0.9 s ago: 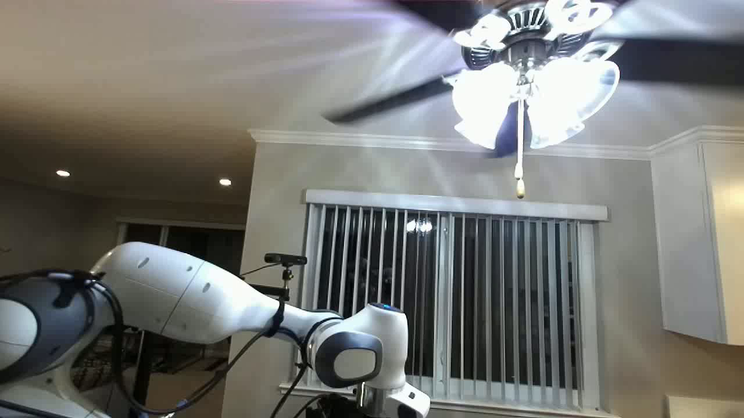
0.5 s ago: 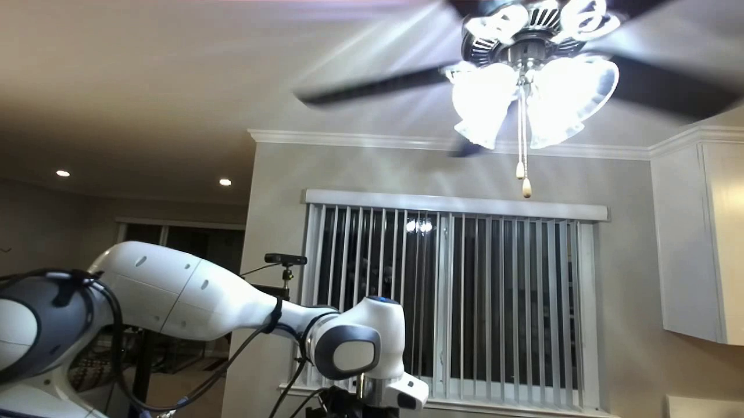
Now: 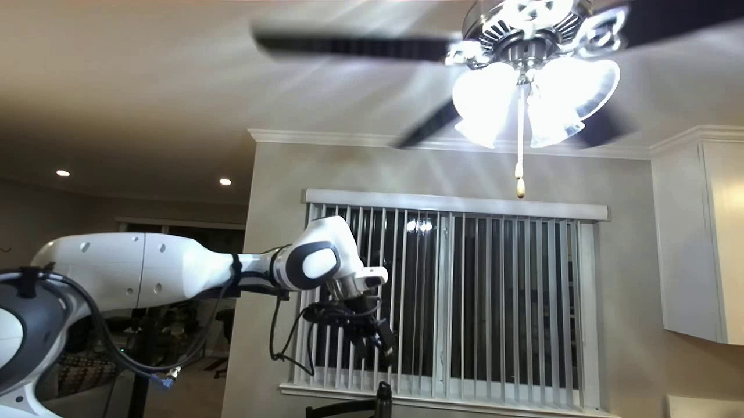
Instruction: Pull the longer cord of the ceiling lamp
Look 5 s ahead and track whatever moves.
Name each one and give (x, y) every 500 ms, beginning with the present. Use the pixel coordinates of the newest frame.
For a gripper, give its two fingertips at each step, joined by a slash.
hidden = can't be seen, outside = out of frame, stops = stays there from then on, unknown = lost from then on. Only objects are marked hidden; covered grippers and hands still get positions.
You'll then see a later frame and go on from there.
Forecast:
gripper: (389, 366)/(366, 359) (404, 270)/(383, 275) (448, 212)/(430, 224) (457, 205)/(439, 218) (464, 194)/(447, 208) (495, 172)/(481, 186) (519, 186)/(503, 197) (524, 182)/(508, 192) (537, 183)/(523, 190) (541, 182)/(535, 186) (539, 184)/(537, 185)

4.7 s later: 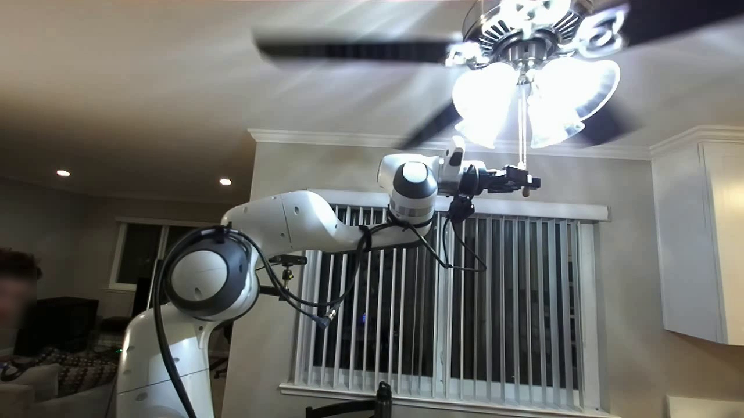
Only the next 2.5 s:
gripper: (541, 183)/(537, 185) (538, 188)/(536, 188) (538, 189)/(536, 190) (540, 203)/(528, 207) (537, 217)/(517, 222) (537, 217)/(517, 221)

